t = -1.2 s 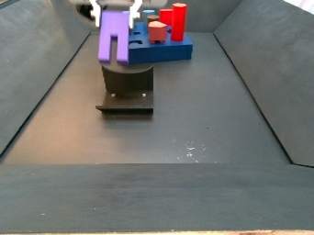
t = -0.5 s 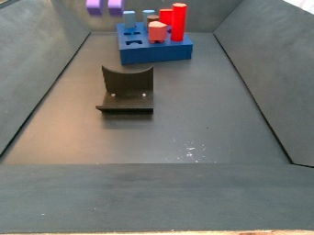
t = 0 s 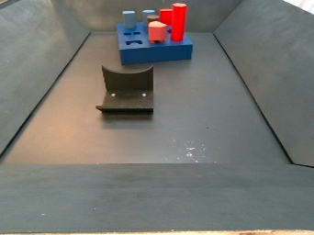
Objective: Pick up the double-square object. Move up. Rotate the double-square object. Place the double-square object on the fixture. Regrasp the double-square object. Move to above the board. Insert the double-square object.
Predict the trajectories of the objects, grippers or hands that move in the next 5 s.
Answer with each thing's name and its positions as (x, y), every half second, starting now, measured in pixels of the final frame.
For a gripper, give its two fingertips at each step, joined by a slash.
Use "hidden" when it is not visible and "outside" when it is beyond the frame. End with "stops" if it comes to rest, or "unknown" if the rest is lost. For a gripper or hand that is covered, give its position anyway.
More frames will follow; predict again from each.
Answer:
purple two-pronged block: hidden hidden hidden hidden hidden hidden hidden (145, 1) (143, 3) (140, 5) (137, 6)

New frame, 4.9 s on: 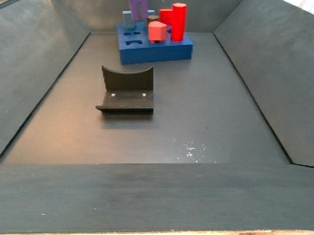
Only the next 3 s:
purple two-pronged block: (138, 6) (134, 7) (128, 10) (126, 13) (129, 15) (131, 16) (131, 20)
gripper: outside outside (121, 5)/(132, 4) (120, 9)/(131, 8) (123, 12)/(134, 11) (125, 12)/(136, 11) (125, 15)/(136, 14)

